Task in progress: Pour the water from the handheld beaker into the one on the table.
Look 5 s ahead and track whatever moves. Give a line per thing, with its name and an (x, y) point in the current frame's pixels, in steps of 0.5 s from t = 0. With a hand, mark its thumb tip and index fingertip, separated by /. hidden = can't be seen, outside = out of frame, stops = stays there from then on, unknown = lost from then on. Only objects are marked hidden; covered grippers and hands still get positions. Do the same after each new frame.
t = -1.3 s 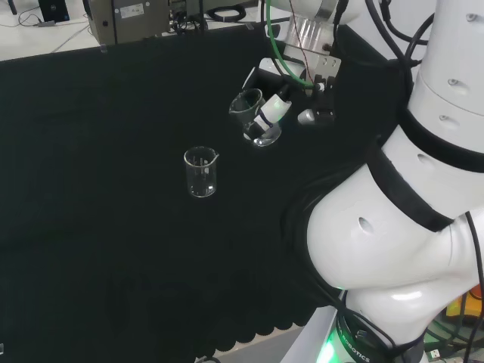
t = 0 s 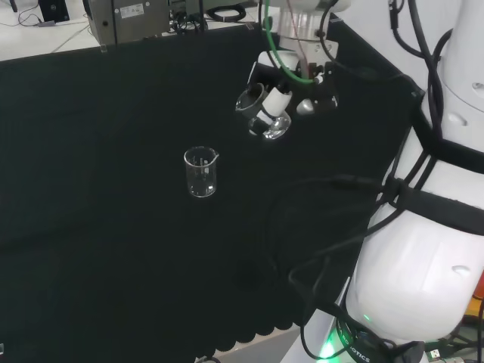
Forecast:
clear glass beaker: (263, 112) (249, 123) (235, 135) (233, 136) (232, 138) (231, 140) stops
white and black robot hand: (254, 132)/(253, 95) (241, 143)/(239, 107) (228, 154)/(225, 119) (227, 156)/(223, 120) (225, 158)/(221, 122) (225, 160)/(219, 124) stops

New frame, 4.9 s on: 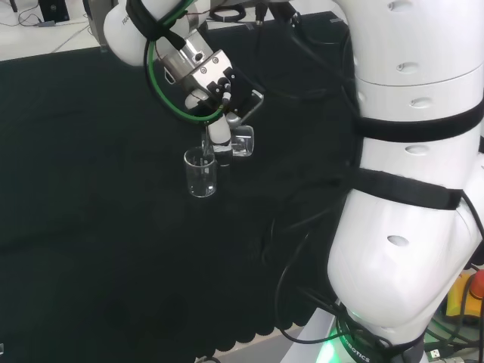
clear glass beaker: (228, 141) (226, 140) (225, 140) (225, 139) (224, 139) (224, 139) (223, 140) (222, 141) (222, 139) (222, 136) (227, 129)
white and black robot hand: (225, 163)/(216, 125) (223, 163)/(215, 125) (223, 163)/(214, 125) (223, 162)/(213, 124) (222, 161)/(212, 124) (222, 161)/(211, 125) (221, 162)/(210, 126) (220, 163)/(208, 127) (219, 162)/(209, 125) (219, 158)/(210, 121) (224, 152)/(216, 113)

